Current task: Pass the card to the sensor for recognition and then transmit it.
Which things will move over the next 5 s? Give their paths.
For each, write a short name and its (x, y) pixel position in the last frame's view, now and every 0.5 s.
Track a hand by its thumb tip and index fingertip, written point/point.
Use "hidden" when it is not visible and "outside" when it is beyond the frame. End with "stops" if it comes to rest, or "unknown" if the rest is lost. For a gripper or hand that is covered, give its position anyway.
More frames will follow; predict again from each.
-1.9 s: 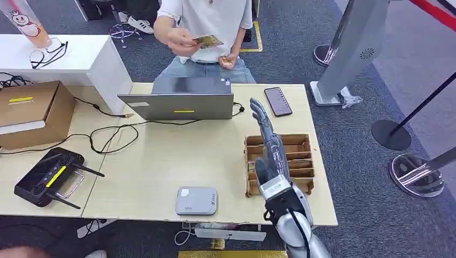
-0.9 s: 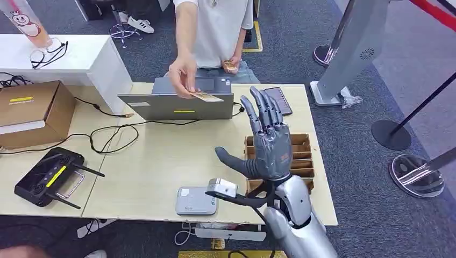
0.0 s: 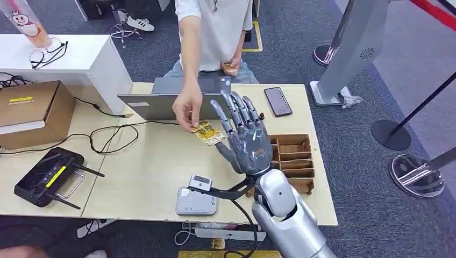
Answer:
yellow printed card: (207, 133) (204, 132) (206, 129) (204, 131) (198, 138) (188, 152) (185, 163) (187, 172) (188, 178) (189, 186) (192, 191)
robot hand: (217, 144)/(212, 102) (216, 140)/(209, 112) (215, 132)/(213, 125) (214, 133)/(212, 126) (209, 138)/(208, 130) (201, 149)/(200, 139) (200, 158)/(198, 148) (201, 165)/(199, 155) (201, 170)/(199, 161) (202, 177)/(199, 168) (203, 182)/(201, 172)
human hand on the left: (195, 125)/(192, 132) (193, 127)/(190, 134) (197, 126)/(195, 135) (220, 68)/(223, 69) (224, 46)/(227, 48) (210, 65)/(209, 75) stops
human hand on the right: (224, 66)/(227, 73) (224, 66)/(227, 73) (224, 66)/(227, 73) (225, 67)/(225, 74) (220, 68)/(220, 76) (212, 69)/(214, 76) (214, 69)/(215, 76) stops

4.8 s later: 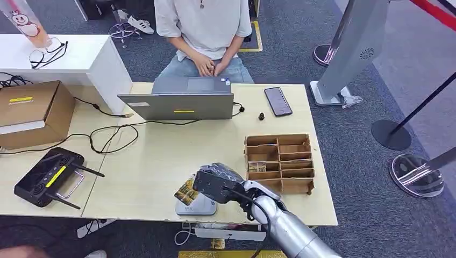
yellow printed card: (190, 190) (194, 191) (197, 192) (198, 194) (199, 196) stops

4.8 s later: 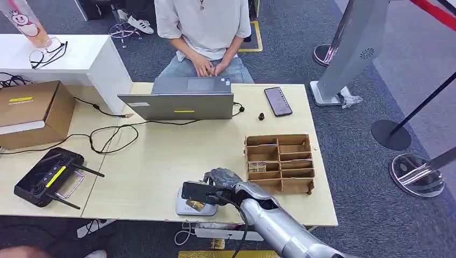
yellow printed card: (198, 198) (197, 199) (196, 197) (195, 191) (194, 182) (192, 170) (192, 155) (198, 136) (200, 114) (192, 100) (181, 95)
robot hand: (206, 190)/(204, 180) (205, 190)/(203, 180) (204, 188)/(202, 178) (203, 183)/(201, 174) (203, 175)/(200, 167) (203, 163)/(201, 155) (206, 149)/(205, 142) (214, 135)/(213, 128) (215, 117)/(214, 110) (204, 104)/(204, 97) (196, 108)/(193, 91)
human hand on the left: (213, 68)/(209, 76) (214, 61)/(214, 70) (212, 68)/(209, 76) (213, 68)/(209, 76) (213, 67)/(210, 76) (212, 67)/(209, 76) (213, 63)/(212, 74) (210, 58)/(209, 71) (192, 58)/(192, 74) (182, 94)/(189, 107) (172, 92)/(185, 100)

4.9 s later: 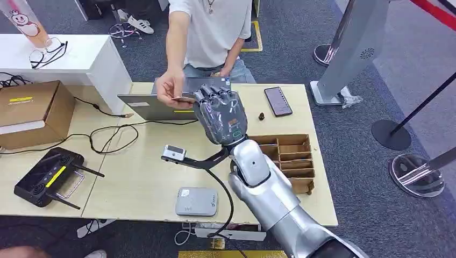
yellow printed card: (185, 100) (165, 74) hidden hidden hidden hidden hidden hidden (181, 55) hidden hidden
robot hand: (197, 105)/(195, 96) (192, 117)/(183, 73) (202, 126)/(200, 83) (213, 135)/(218, 92) (224, 145)/(230, 102) (234, 155)/(240, 113) (243, 160)/(246, 119) (249, 161)/(246, 118) (256, 158)/(248, 115) (263, 159)/(255, 118) (268, 164)/(259, 124)
human hand on the left: (177, 97)/(190, 105) (155, 72)/(166, 78) (170, 65)/(175, 70) (184, 57)/(183, 63) (187, 53)/(183, 58) (182, 51)/(176, 55) (179, 50)/(172, 55) (178, 51)/(170, 58) (178, 51)/(171, 61) (191, 53)/(186, 64) (203, 56)/(202, 68)
human hand on the right: (214, 73)/(215, 78) (217, 73)/(216, 78) (206, 65)/(205, 71) (195, 58)/(195, 65) (185, 55)/(184, 62) (175, 54)/(175, 61) (170, 55)/(169, 61) (170, 57)/(169, 63) (172, 61)/(172, 67) (189, 61)/(187, 68) (204, 59)/(202, 68)

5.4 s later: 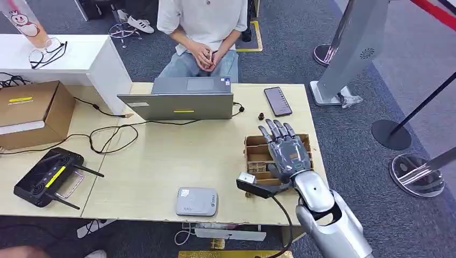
robot hand: (269, 167)/(260, 128) (268, 163)/(260, 131) (268, 157)/(260, 132) (269, 154)/(260, 131) (270, 152)/(262, 130) (270, 152)/(264, 133) (272, 155)/(269, 136) (272, 153)/(269, 139) (271, 150)/(268, 140) (269, 147)/(265, 138) (266, 145)/(263, 136)
human hand on the left: (211, 56)/(210, 65) (213, 62)/(214, 71) (214, 67)/(212, 76) (213, 68)/(209, 76) (213, 69)/(209, 76) (214, 69)/(211, 76) (214, 70)/(211, 76) (215, 69)/(212, 76) (215, 69)/(212, 76) (215, 67)/(212, 75) (214, 54)/(217, 53)
human hand on the right: (212, 59)/(207, 69) (218, 67)/(215, 75) stops

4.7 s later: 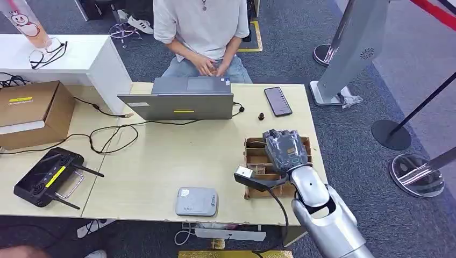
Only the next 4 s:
yellow printed card: (262, 143) (260, 141) (253, 134) (232, 119) (213, 108) (196, 98) (181, 89) (186, 66) (207, 38)
robot hand: (268, 146)/(264, 138) (265, 144)/(262, 135) (256, 137)/(254, 129) (240, 125)/(239, 117) (223, 114)/(222, 106) (205, 104)/(203, 94) (191, 103)/(185, 78) (186, 111)/(173, 62) (185, 112)/(172, 61)
human hand on the left: (215, 66)/(213, 75) (213, 47)/(219, 38) (209, 17)/(212, 4) (183, 39)/(197, 48) (172, 60)/(189, 75) (173, 78)/(187, 89) (169, 85)/(180, 93) (177, 63)/(186, 69) (202, 41)/(205, 44)

